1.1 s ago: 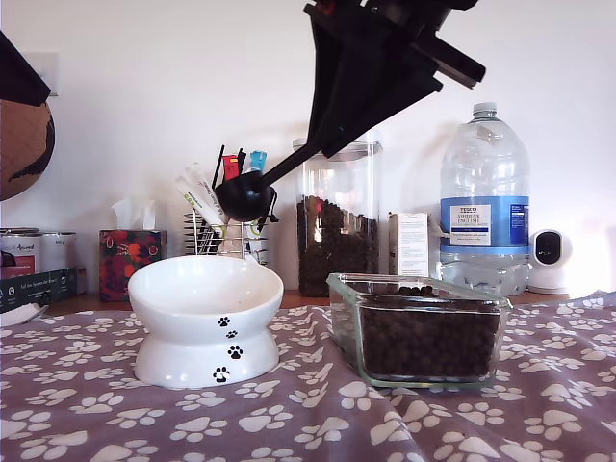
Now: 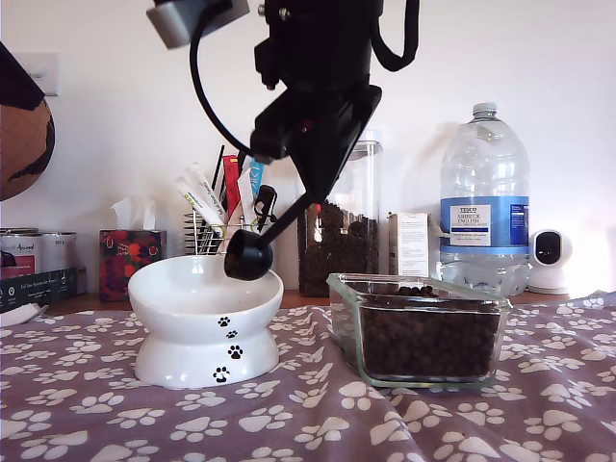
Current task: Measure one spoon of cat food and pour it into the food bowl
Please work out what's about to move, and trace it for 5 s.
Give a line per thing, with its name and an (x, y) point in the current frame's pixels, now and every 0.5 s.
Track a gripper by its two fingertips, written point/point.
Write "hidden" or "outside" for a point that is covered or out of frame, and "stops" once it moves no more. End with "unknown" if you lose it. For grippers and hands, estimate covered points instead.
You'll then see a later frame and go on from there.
black measuring spoon: (271, 233) (269, 222) (257, 210) (256, 218) (253, 214) (257, 135) (329, 39) (430, 1) (440, 108) (436, 247) (445, 292)
left gripper: (44, 95)/(34, 109) (33, 81)/(22, 96) (25, 73)/(15, 88) (19, 85)/(7, 99) (17, 89)/(4, 104) (34, 57)/(24, 72) (53, 16)/(46, 27) (63, 1)/(57, 10) (73, 14)/(67, 28) (79, 26)/(72, 42) (81, 27)/(74, 43)
right gripper: (311, 197)/(320, 202) (309, 177)/(321, 182) (297, 160)/(309, 165) (288, 162)/(299, 166) (282, 163)/(293, 167) (302, 95)/(316, 96) outside outside (467, 163)/(484, 174) (471, 240)/(490, 250) (455, 258)/(487, 267)

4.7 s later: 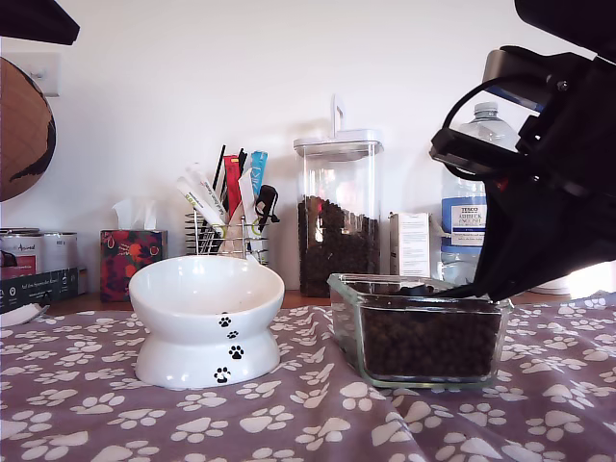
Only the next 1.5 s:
left gripper: (80, 28)/(73, 44) (82, 26)/(75, 41) (83, 2)/(77, 15) (34, 16)/(29, 34)
right gripper: (475, 292)/(494, 300) (442, 235)/(483, 244) (516, 70)/(530, 75) outside

